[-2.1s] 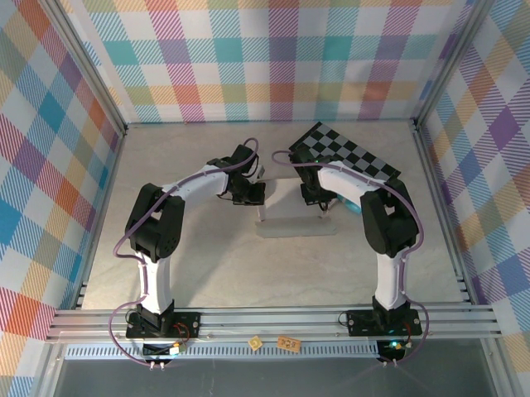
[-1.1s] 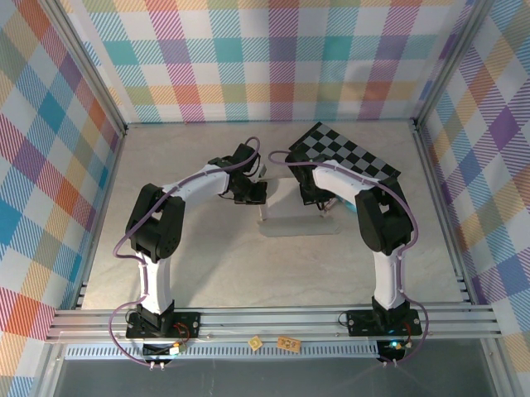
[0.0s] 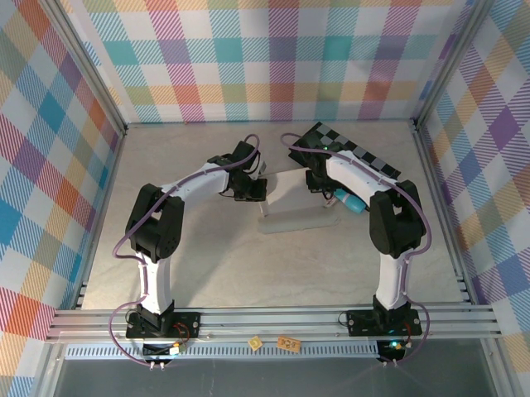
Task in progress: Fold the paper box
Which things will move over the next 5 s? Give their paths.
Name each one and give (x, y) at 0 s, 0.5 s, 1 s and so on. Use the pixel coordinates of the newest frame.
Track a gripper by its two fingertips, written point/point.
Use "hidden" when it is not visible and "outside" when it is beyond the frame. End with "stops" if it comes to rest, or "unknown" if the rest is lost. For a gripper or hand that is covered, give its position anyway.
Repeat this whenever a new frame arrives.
white paper box: (296, 202) (297, 200) (294, 204) (292, 202) (291, 204) (289, 207) stops
robot's left gripper: (262, 198)/(262, 198) (263, 195)/(264, 195) (260, 200)/(263, 199) (259, 203)/(264, 202) (261, 200)/(262, 200) (255, 201)/(255, 201) (246, 199)/(258, 198) (253, 197)/(261, 196) (255, 200)/(258, 200) (253, 201)/(253, 201) (250, 202)/(253, 201)
robot's right gripper: (323, 188)/(328, 187) (326, 185)/(327, 185) (324, 192)/(325, 192) (323, 197)/(323, 197) (321, 197)/(321, 197) (318, 197)/(319, 197) stops

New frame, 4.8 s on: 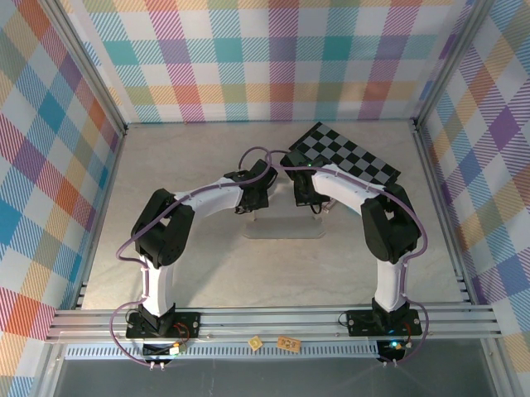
robot's left gripper: (252, 201)/(252, 201) (244, 201)/(257, 199) (250, 202)/(259, 200) (253, 206)/(257, 205) (253, 207)/(253, 207) (249, 198)/(259, 198) (254, 196)/(261, 196) (253, 199)/(259, 199) (257, 200)/(257, 200) (250, 201)/(256, 201) (253, 203)/(253, 203)

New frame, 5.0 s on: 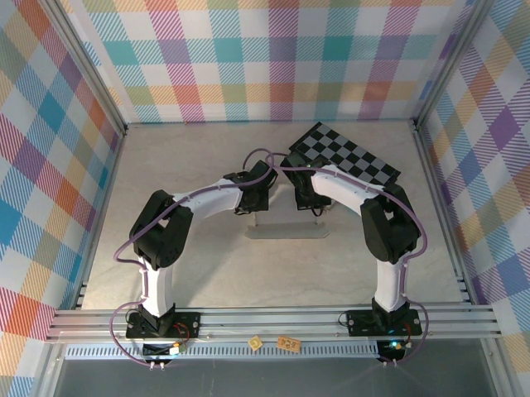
white paper box: (287, 212) (286, 212) (285, 211) (282, 212) (275, 209) (272, 207) (272, 208) (274, 209) (275, 209) (274, 208) (270, 206)
robot's left gripper: (253, 203)/(253, 203) (251, 201)/(251, 201) (243, 200)/(253, 200) (229, 184)/(244, 180) (217, 172)/(232, 167) (210, 167)/(225, 162) (214, 176)/(229, 171) (220, 187)/(236, 183) (237, 194)/(251, 191) (246, 191)/(246, 191) (254, 177)/(254, 177)
robot's right gripper: (317, 203)/(318, 203) (316, 203)/(317, 203) (317, 204)/(317, 204) (316, 209)/(316, 209) (306, 220)/(307, 221) (290, 233)/(291, 233) (286, 234)/(290, 241) (289, 209)/(296, 223) (298, 181)/(311, 188) (299, 189)/(310, 194) (306, 187)/(316, 190)

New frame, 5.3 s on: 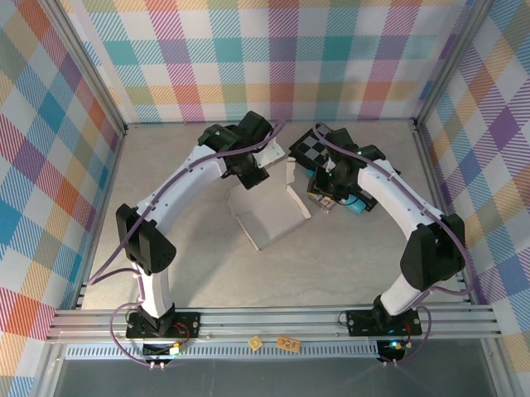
robot's left gripper: (255, 176)/(255, 177) (259, 177)/(259, 177) (258, 164)/(266, 181) (228, 175)/(243, 178) (221, 205)/(235, 205) (231, 206)/(240, 207) (230, 205)/(240, 206) (238, 202)/(241, 202) (240, 201)/(240, 201) (240, 193)/(240, 193) (242, 193)/(242, 193)
robot's right gripper: (311, 192)/(322, 196) (310, 195)/(322, 197) (312, 196)/(325, 198) (316, 183)/(329, 184) (304, 182)/(316, 180) (301, 187)/(311, 184) (297, 190)/(306, 188) (297, 190)/(302, 188) (299, 188)/(299, 188) (302, 186)/(304, 185) (304, 178)/(314, 174)

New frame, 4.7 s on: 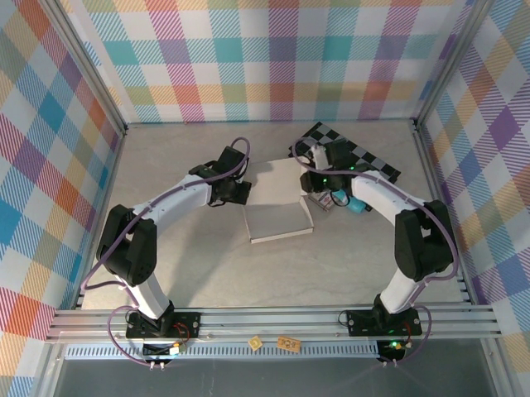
white paper box: (276, 200) (276, 199) (277, 198) (276, 196) (266, 183) (263, 186) (265, 191) (268, 196) (270, 205) (274, 205) (277, 207)
robot's left gripper: (240, 194)/(240, 194) (242, 193)/(242, 193) (243, 191)/(243, 191) (241, 189)/(241, 189) (234, 168)/(234, 168) (234, 175)/(234, 175) (236, 185)/(236, 185) (238, 192)/(238, 192) (242, 194)/(242, 194) (245, 194)/(245, 194) (248, 196)/(248, 196)
robot's right gripper: (304, 183)/(314, 180) (301, 180)/(310, 177) (303, 179)/(308, 177) (302, 180)/(302, 179) (292, 164)/(292, 164) (292, 171)/(292, 171) (293, 174)/(293, 174) (295, 180)/(299, 179) (299, 193)/(315, 193) (305, 177)/(326, 182) (316, 162)/(327, 175)

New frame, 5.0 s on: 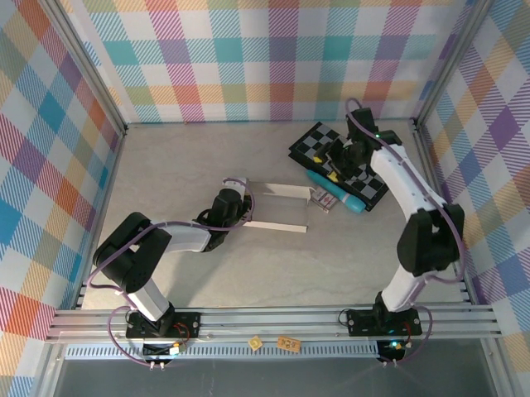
white paper box: (277, 207) (278, 206) (274, 212) (266, 213) (264, 213) (264, 214) (265, 216) (267, 219) stops
robot's left gripper: (248, 196)/(248, 196) (249, 195)/(249, 195) (249, 197)/(251, 198) (238, 208)/(246, 209) (228, 166)/(243, 165) (233, 152)/(244, 149) (242, 185)/(251, 178) (241, 188)/(248, 180) (235, 175)/(244, 175) (244, 187)/(252, 190) (253, 185)/(259, 188)
robot's right gripper: (317, 161)/(328, 174) (305, 180)/(314, 191) (301, 203)/(309, 211) (294, 213)/(302, 220) (293, 211)/(302, 219) (293, 210)/(302, 219) (293, 214)/(301, 225) (293, 210)/(301, 222) (319, 202)/(333, 212) (321, 207)/(336, 216) (320, 207)/(335, 216)

